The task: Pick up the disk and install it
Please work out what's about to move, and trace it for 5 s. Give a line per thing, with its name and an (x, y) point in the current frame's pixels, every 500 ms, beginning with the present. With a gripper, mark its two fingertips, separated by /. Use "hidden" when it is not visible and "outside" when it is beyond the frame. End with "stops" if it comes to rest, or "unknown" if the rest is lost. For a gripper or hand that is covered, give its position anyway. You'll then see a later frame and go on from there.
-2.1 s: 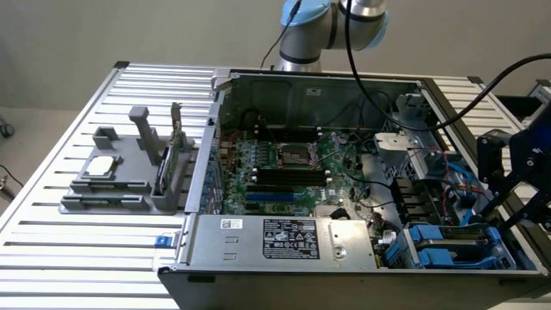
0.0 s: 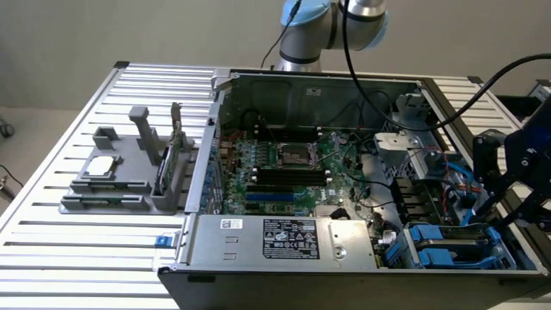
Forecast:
black robot gripper: (474, 216)/(497, 229) (474, 216)/(497, 228) (474, 218)/(496, 231) (472, 221)/(494, 234) (470, 221)/(491, 233) (469, 221)/(489, 233) stops

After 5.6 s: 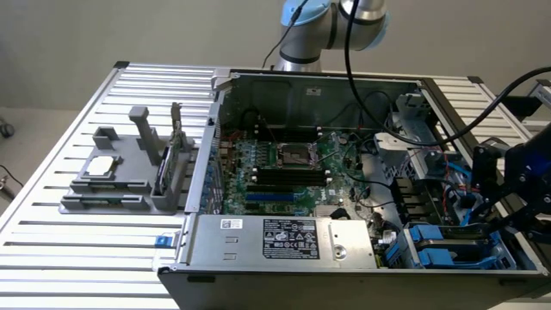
black robot gripper: (468, 219)/(485, 232) (468, 218)/(484, 232) (468, 218)/(484, 232) (467, 217)/(483, 231) (466, 216)/(482, 230) (466, 215)/(481, 229) (467, 215)/(479, 227) (468, 215)/(477, 225) (469, 216)/(475, 223) stops

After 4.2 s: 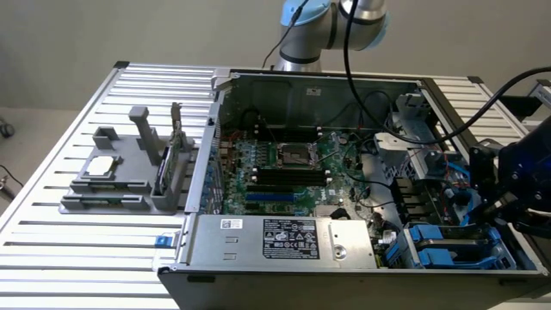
black robot gripper: (469, 216)/(474, 222) (469, 216)/(474, 222) (467, 214)/(472, 220) (465, 212)/(470, 218) (463, 210)/(469, 216) (462, 208)/(468, 214) (461, 206)/(467, 213) (459, 205)/(465, 213) (458, 205)/(464, 213) (458, 208)/(464, 216) (459, 215)/(466, 223)

